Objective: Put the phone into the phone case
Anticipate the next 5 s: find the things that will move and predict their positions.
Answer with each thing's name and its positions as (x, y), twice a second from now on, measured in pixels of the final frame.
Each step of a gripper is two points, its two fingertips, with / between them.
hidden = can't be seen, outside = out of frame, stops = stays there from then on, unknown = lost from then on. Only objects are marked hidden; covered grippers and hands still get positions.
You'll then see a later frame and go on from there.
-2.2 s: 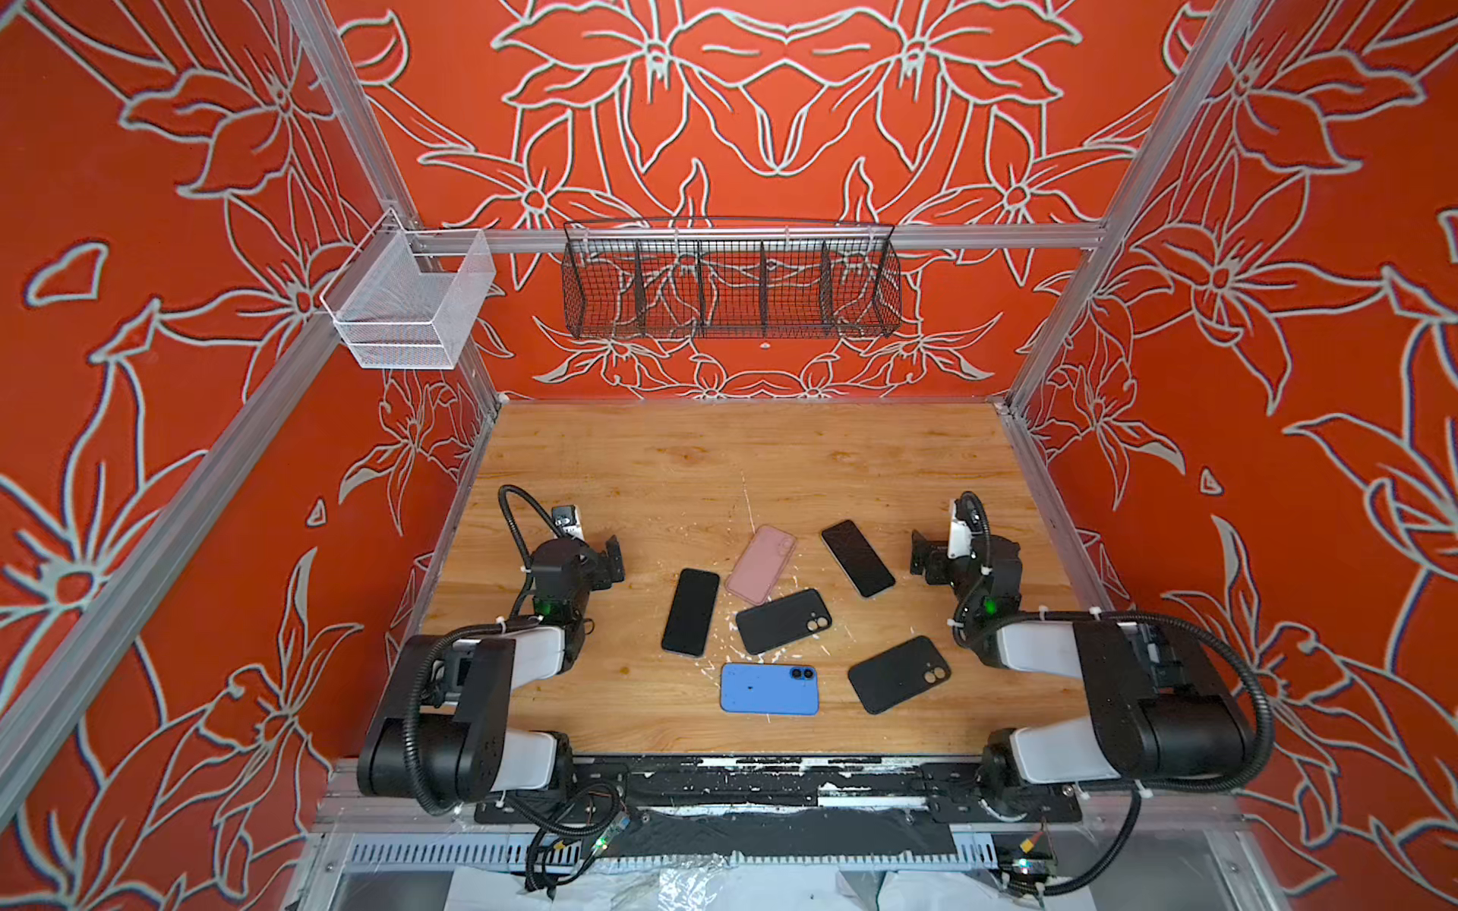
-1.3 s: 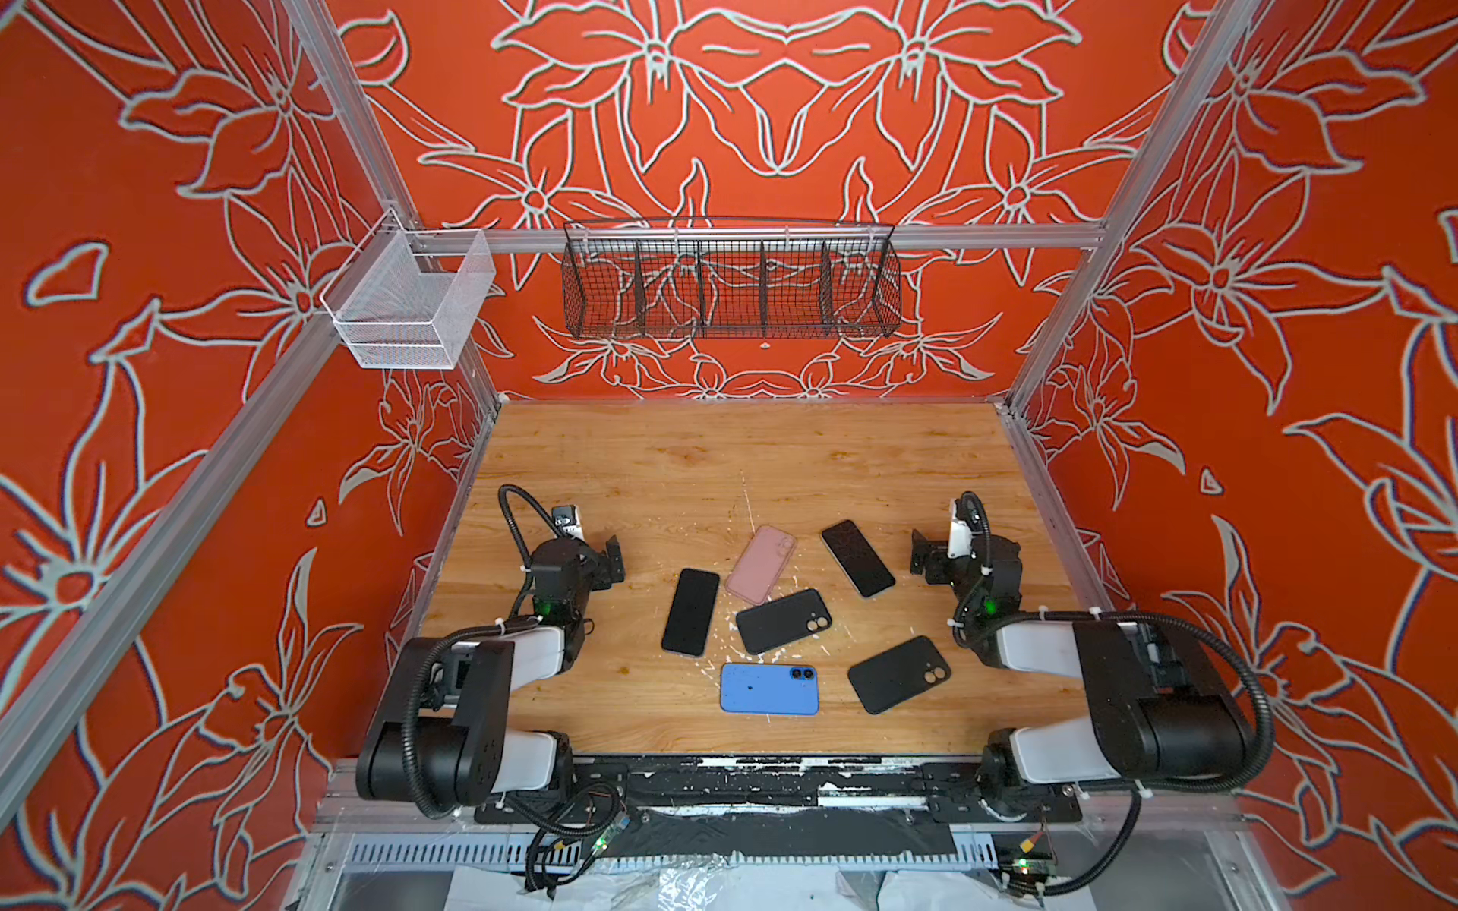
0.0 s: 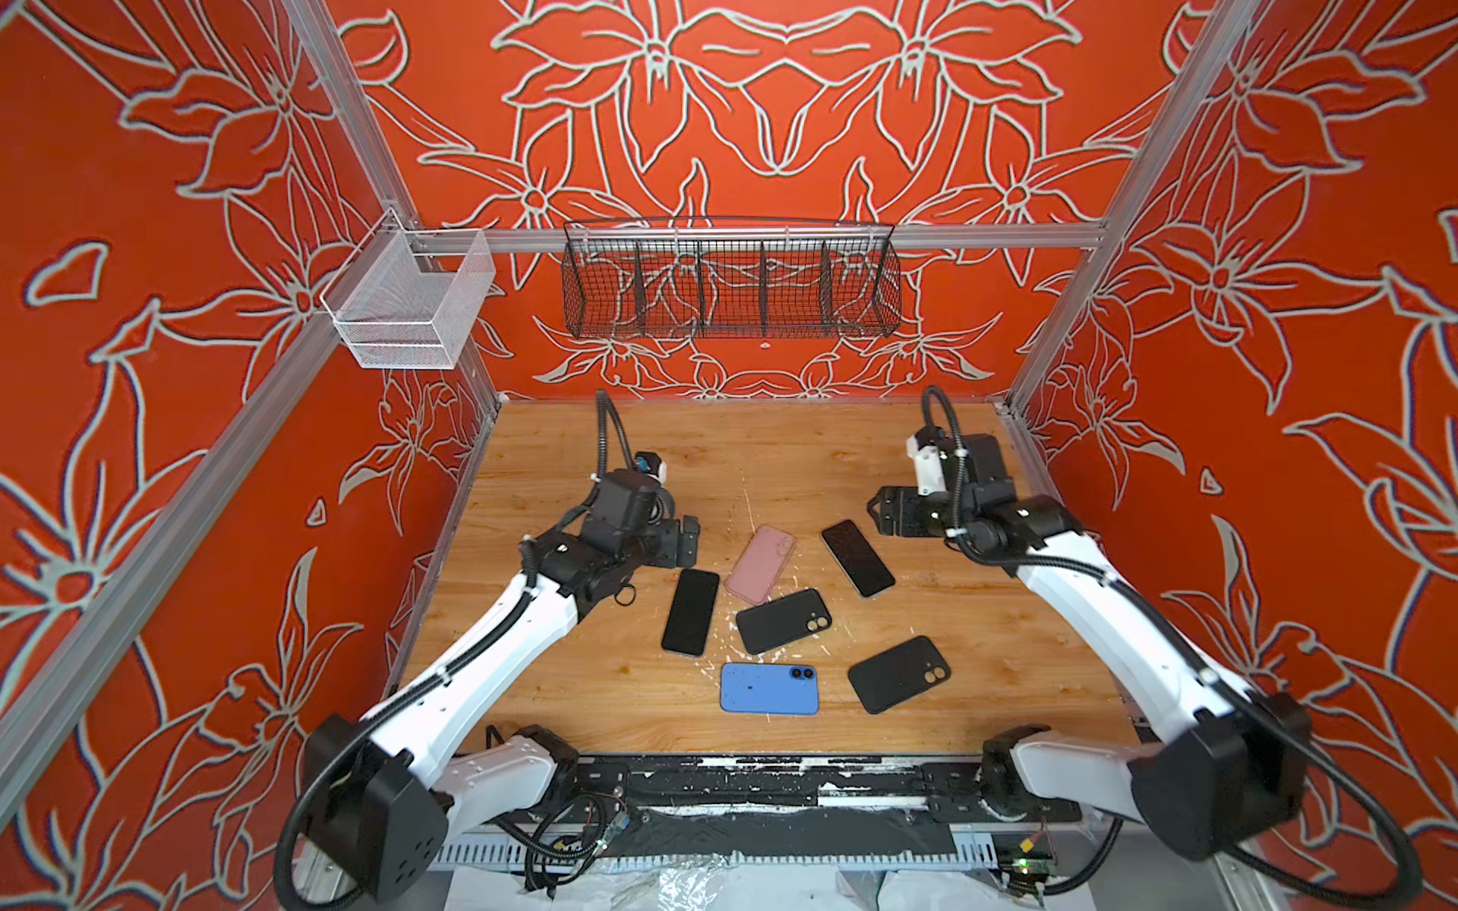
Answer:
pink phone case: (761, 563) (761, 563) (761, 563) (761, 563) (759, 563) (755, 555) (750, 534) (735, 512) (702, 494) (704, 503) (706, 512)
left gripper: (690, 565)/(693, 524) (700, 589)/(705, 549) (702, 596)/(706, 557) (702, 595)/(705, 556) (702, 594)/(704, 556) (701, 594)/(703, 555) (694, 588)/(695, 547) (680, 577)/(676, 534) (672, 574)/(665, 533) (676, 576)/(671, 534) (680, 578)/(677, 535)
right gripper: (875, 528)/(872, 496) (821, 544)/(816, 515) (771, 542)/(764, 521) (777, 546)/(760, 526) (779, 545)/(761, 527) (781, 542)/(765, 524) (783, 534)/(774, 512) (765, 521)/(761, 497) (731, 510)/(727, 485) (754, 516)/(751, 487) (778, 522)/(775, 489)

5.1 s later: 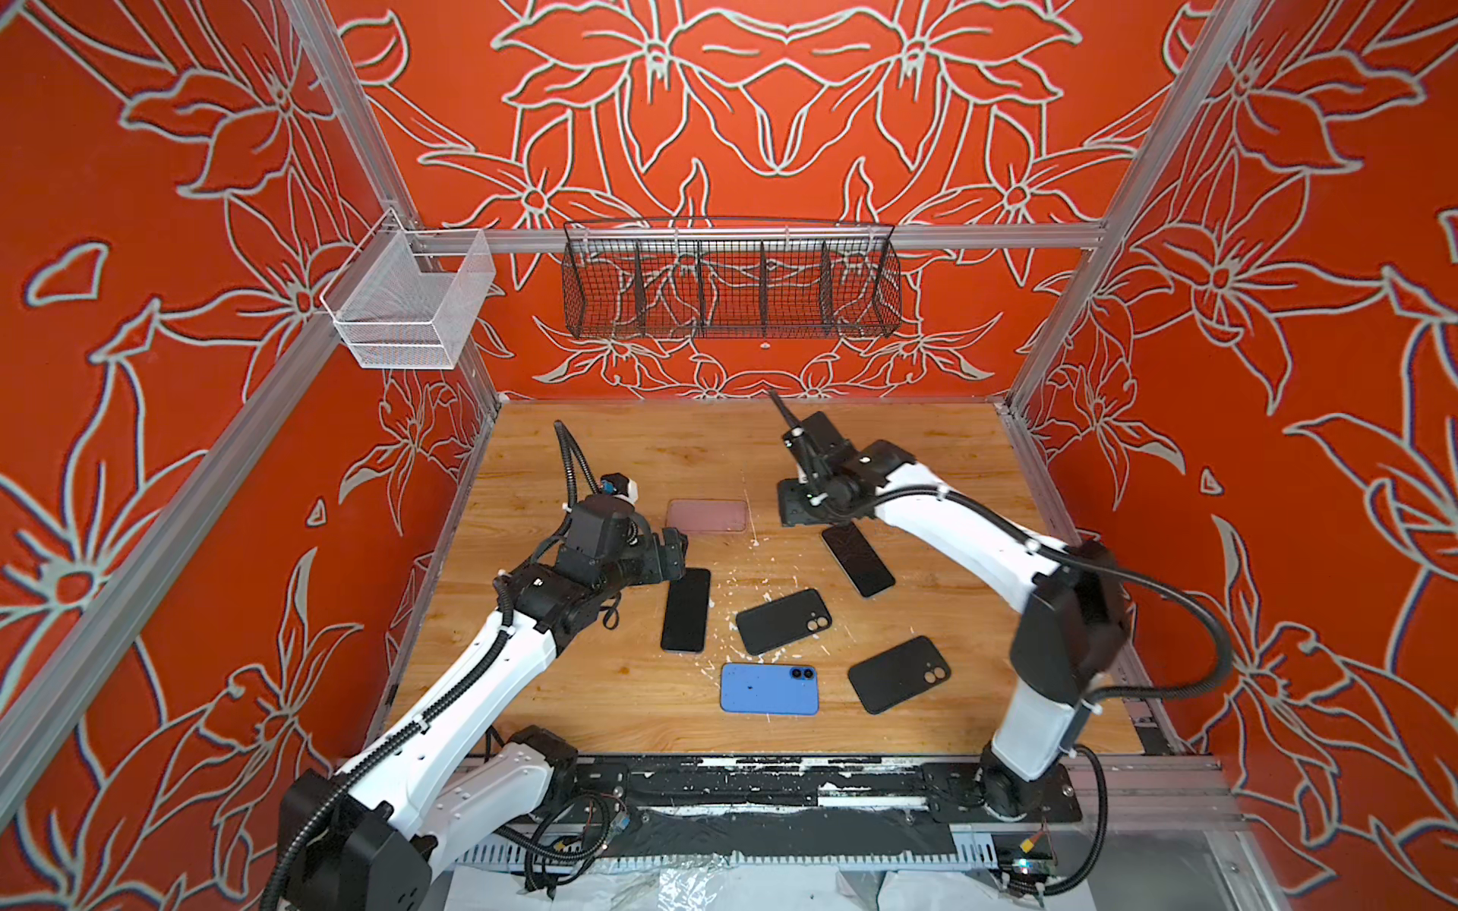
black phone with pinkish edge: (857, 558) (857, 558) (857, 558) (857, 558) (857, 558) (857, 558) (844, 553) (819, 547) (806, 532) stops
left gripper: (681, 578)/(679, 535) (725, 591)/(723, 550) (763, 604)/(761, 565) (763, 605)/(761, 567) (763, 606)/(761, 567) (763, 606)/(761, 567) (760, 607)/(757, 568) (755, 606)/(751, 568) (749, 606)/(742, 567) (767, 578)/(755, 547) (787, 555)/(771, 527)
right gripper: (784, 524)/(781, 490) (837, 545)/(837, 512) (879, 565)/(882, 533) (872, 572)/(873, 542) (866, 574)/(866, 544) (862, 573)/(862, 543) (845, 570)/(846, 542) (788, 563)/(797, 532) (761, 546)/(776, 512) (797, 507)/(813, 477) (821, 504)/(833, 473)

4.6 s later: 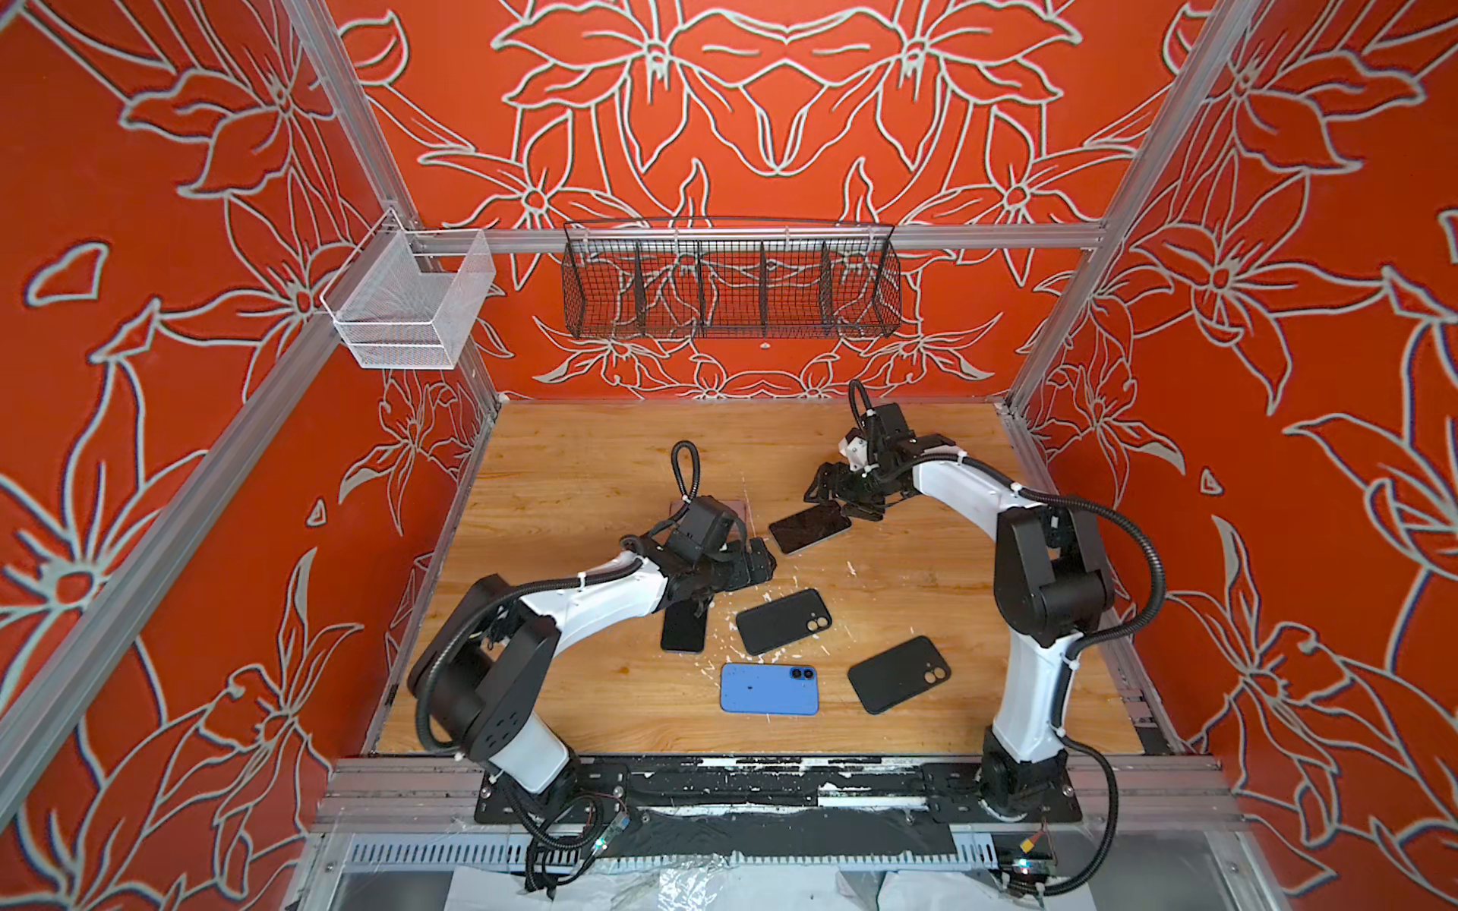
left gripper: (772, 572)/(759, 542) (791, 551)/(774, 524) (793, 542)/(777, 514) (795, 534)/(779, 504) (793, 531)/(777, 501) (795, 531)/(779, 503) (784, 521)/(765, 497) (727, 509)/(709, 482) (681, 531)/(681, 501) (686, 524)/(684, 494) (699, 508)/(686, 483)
right gripper: (806, 499)/(822, 469) (825, 506)/(836, 474) (824, 506)/(836, 474) (823, 506)/(836, 474) (822, 508)/(834, 482) (829, 504)/(834, 483) (839, 502)/(843, 483) (833, 504)/(839, 487) (818, 508)/(825, 492) stops

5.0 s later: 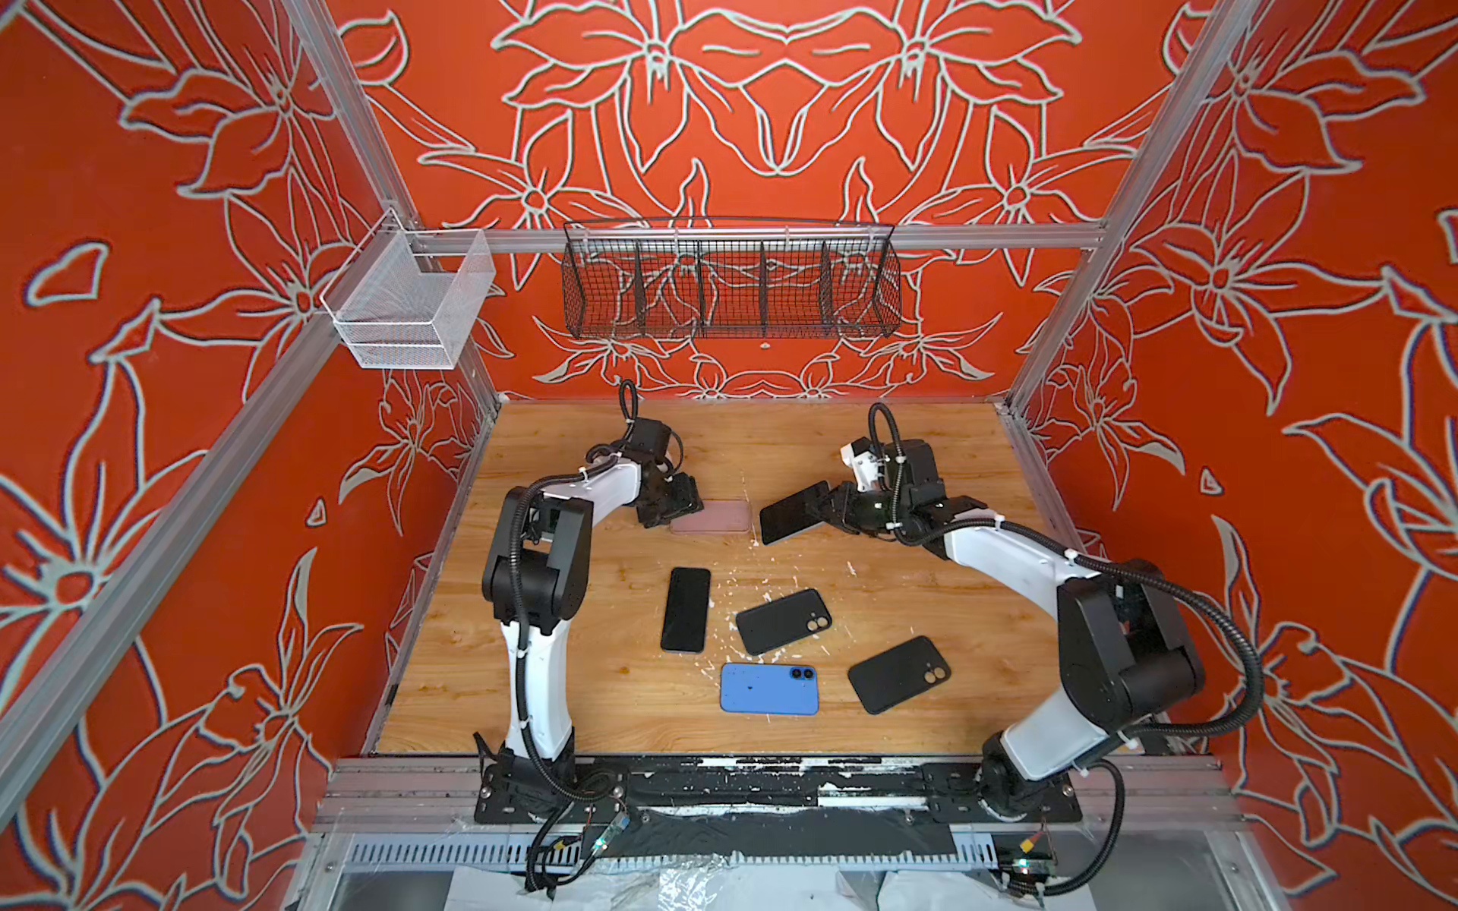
pink phone case: (708, 517) (736, 517) (750, 515) stops
black phone with pinkish edge: (795, 512) (802, 510) (811, 515) (795, 481) (766, 491) (754, 496) (748, 498) stops
left gripper: (699, 508)/(686, 483) (727, 510)/(711, 485) (743, 510)/(727, 485) (731, 503)/(711, 481) stops
right gripper: (816, 510)/(822, 494) (825, 506)/(831, 492) (834, 510)/(841, 494) (816, 476)/(822, 462) (789, 483)/(795, 468) (774, 487)/(781, 471) (771, 491)/(778, 475) (768, 494)/(775, 478) (768, 496)/(774, 480) (768, 502)/(774, 485) (767, 509)/(773, 491)

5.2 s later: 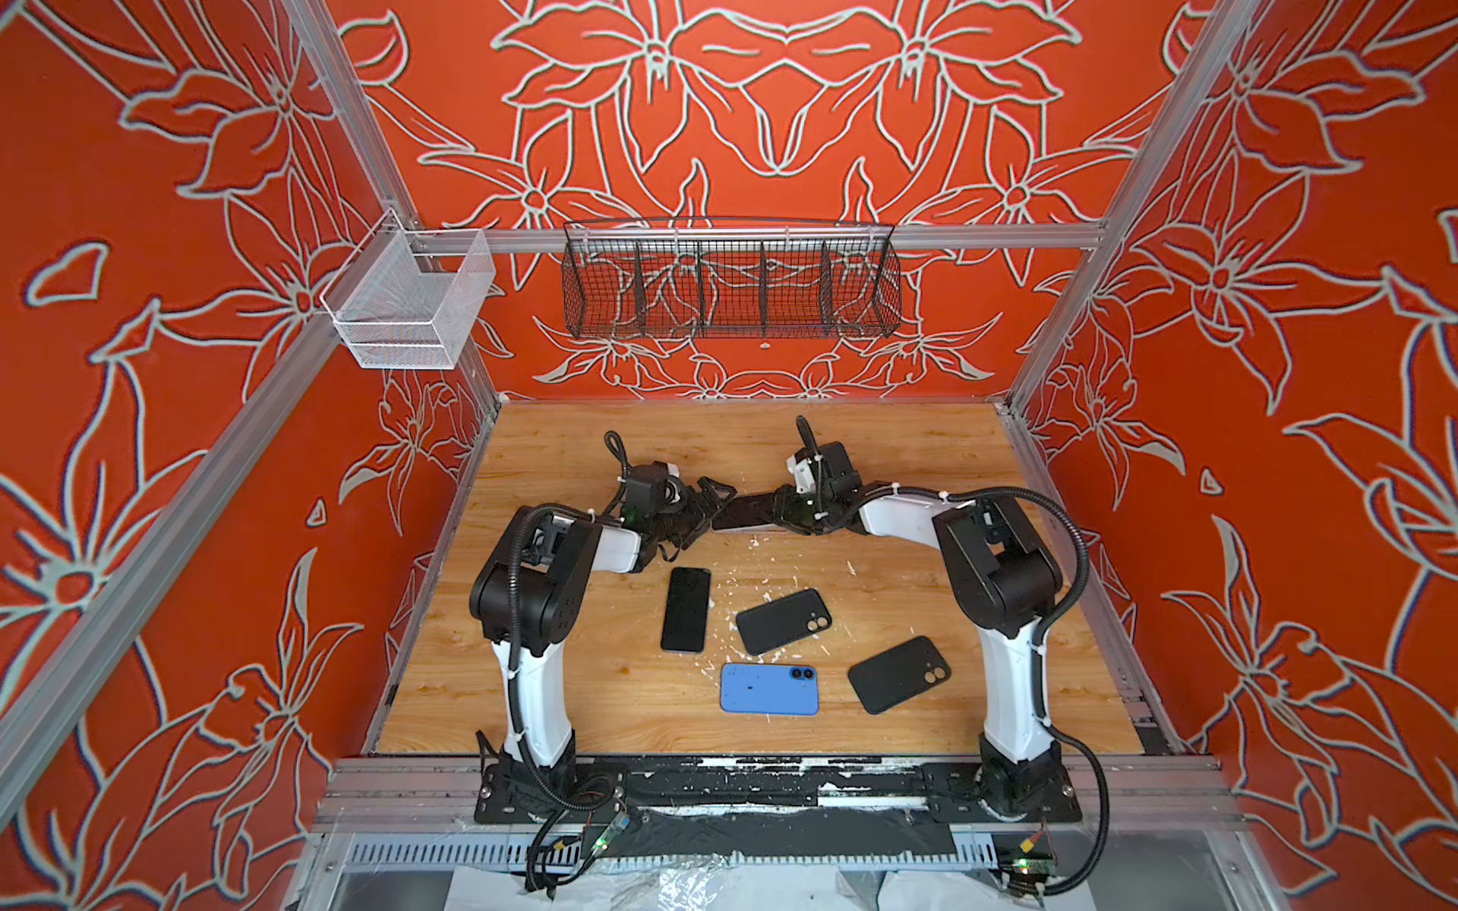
right gripper: (765, 512)/(772, 494) (764, 522)/(769, 499) (771, 532)/(773, 504) (777, 534)/(776, 505) (780, 532)/(777, 503) stops

